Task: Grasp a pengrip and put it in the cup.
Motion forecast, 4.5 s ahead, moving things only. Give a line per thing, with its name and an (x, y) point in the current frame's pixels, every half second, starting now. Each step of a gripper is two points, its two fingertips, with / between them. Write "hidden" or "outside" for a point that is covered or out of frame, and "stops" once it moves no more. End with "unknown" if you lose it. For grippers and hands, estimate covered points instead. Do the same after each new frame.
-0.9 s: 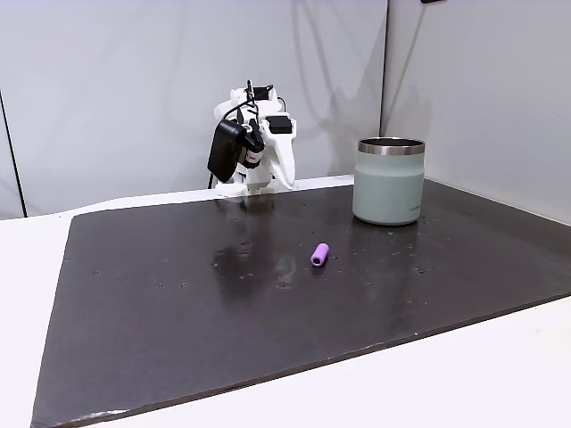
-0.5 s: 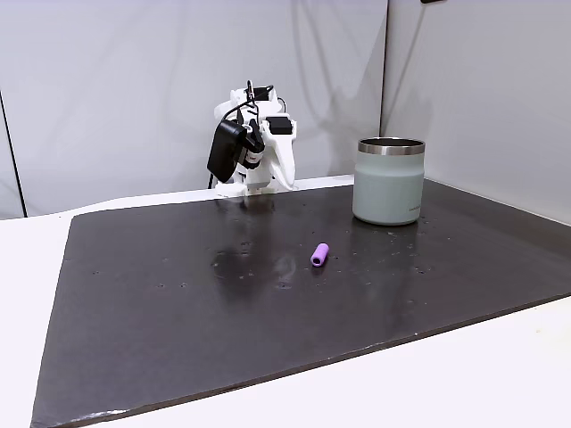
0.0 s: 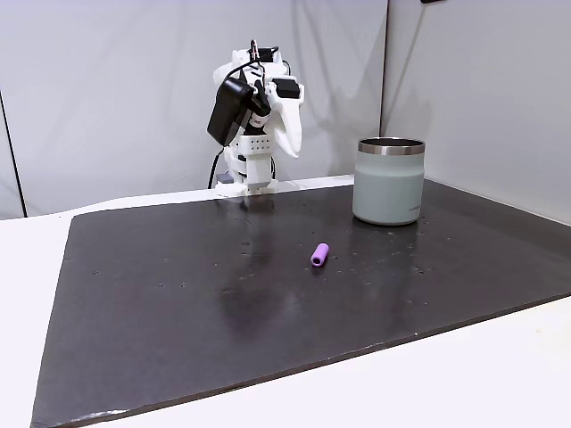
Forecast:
purple pen grip: (319, 255) (319, 255) (319, 255) (319, 255) (319, 255) (320, 255) (310, 253) (323, 185) (359, 115) (385, 117)
white robot gripper: (296, 157)/(299, 152) (293, 183)/(297, 178) (293, 205)/(297, 202) (295, 224)/(300, 220) (297, 243)/(303, 239) (302, 259)/(335, 258) (302, 256)/(319, 253) (318, 188)/(329, 185) (355, 117)/(365, 114) (380, 119)/(390, 115)

